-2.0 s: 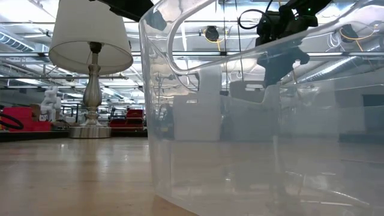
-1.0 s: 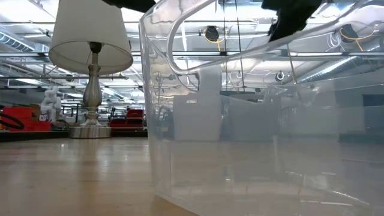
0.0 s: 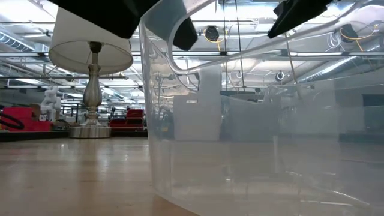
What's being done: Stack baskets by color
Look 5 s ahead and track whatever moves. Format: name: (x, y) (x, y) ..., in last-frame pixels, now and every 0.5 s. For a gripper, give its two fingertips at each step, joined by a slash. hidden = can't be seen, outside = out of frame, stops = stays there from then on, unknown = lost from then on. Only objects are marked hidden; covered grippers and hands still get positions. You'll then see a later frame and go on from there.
clear plastic basket: (279, 120) (275, 88) (272, 56) (241, 51) (214, 54) (209, 58) (208, 58) (210, 56) (229, 53) (262, 36) (279, 35)
robot's left gripper: (189, 41)/(133, 28) (170, 40)/(148, 37) (209, 40)/(209, 40) (199, 23)/(199, 23) (192, 47)/(192, 48) (187, 45)/(187, 45) (186, 45)/(186, 45) (189, 42)/(189, 42) (197, 24)/(196, 26) outside outside
robot's right gripper: (278, 32)/(272, 35) (278, 31)/(272, 35) (271, 24)/(266, 28) (266, 5)/(263, 9) outside/(251, 0) (231, 22)/(228, 20) (233, 41)/(230, 38) (236, 44)/(235, 44) (247, 46)/(247, 45) (292, 19)/(292, 19) (308, 23)/(307, 23)

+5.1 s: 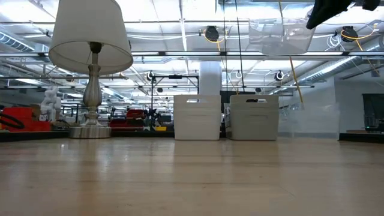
clear plastic basket: (281, 36) (289, 63) (293, 74) (297, 79) (298, 84) (299, 88) (301, 94) (303, 103) (305, 112) stops
robot's right gripper: (308, 25)/(308, 25) (318, 48)/(318, 47) (322, 63)/(322, 63) (323, 65)/(323, 65) (322, 65)/(322, 65) (325, 71)/(325, 71) (324, 73)/(324, 73) (325, 78)/(325, 78) (326, 81)/(323, 80) (332, 74)/(330, 74) (337, 103)/(337, 103)

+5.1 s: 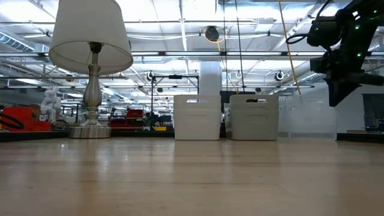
robot's left gripper: outside outside outside outside (180, 16)/(183, 13) (164, 36)/(166, 33) (141, 46)/(141, 43) (123, 51)/(121, 46) (119, 50)/(119, 50) (119, 50)/(119, 50) (120, 47)/(120, 47)
robot's right gripper: (333, 102)/(333, 102) (332, 101)/(332, 101) (324, 88)/(324, 88) (289, 35)/(289, 35) (284, 31)/(284, 31) (308, 43)/(308, 43) (315, 51)/(315, 51) (323, 52)/(323, 52) (321, 48)/(321, 48) (319, 50)/(319, 50) (313, 50)/(313, 50)

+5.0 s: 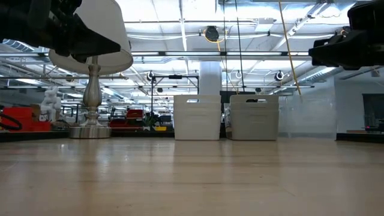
robot's left gripper: (120, 47)/(120, 47) (113, 41)/(113, 41) (95, 52)/(95, 52) (87, 54)/(86, 54) (87, 53)/(87, 53) (88, 56)/(88, 56) (91, 59)/(91, 59) (89, 55)/(89, 55) stops
robot's right gripper: (313, 50)/(313, 50) (309, 62)/(309, 62) stops

